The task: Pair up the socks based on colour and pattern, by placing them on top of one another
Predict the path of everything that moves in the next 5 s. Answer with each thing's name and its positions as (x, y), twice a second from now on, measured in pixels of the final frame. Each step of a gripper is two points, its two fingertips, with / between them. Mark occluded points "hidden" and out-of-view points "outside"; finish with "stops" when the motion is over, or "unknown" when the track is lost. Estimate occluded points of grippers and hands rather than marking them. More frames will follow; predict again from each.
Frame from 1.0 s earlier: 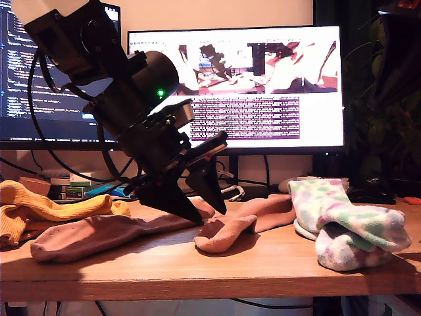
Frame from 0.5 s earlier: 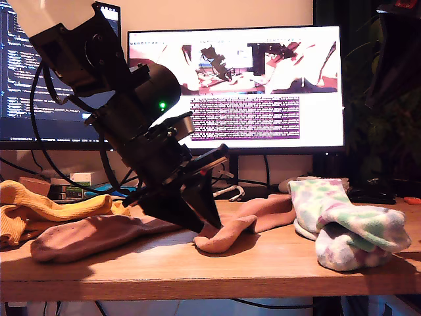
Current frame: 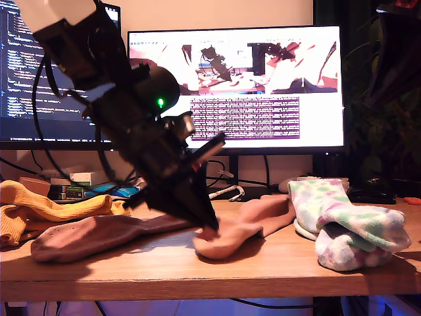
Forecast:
salmon pink sock: (243, 224) (203, 208) (162, 196) (132, 193) (122, 206) (119, 219) stops
left black gripper: (212, 230)/(218, 230) (183, 189)/(188, 188) (149, 164)/(154, 163) (118, 164)/(123, 162) (97, 179)/(109, 179) (92, 183)/(109, 183) (119, 151)/(128, 150) (124, 101)/(128, 99) (88, 76)/(92, 73) (67, 54)/(71, 49) (36, 45)/(40, 40)
right black gripper: (365, 103)/(370, 106) (362, 101)/(367, 104) (360, 100)/(365, 103) (360, 99)/(364, 103) (361, 99)/(365, 103) (358, 90)/(362, 93) (344, 65)/(348, 69) outside outside outside outside

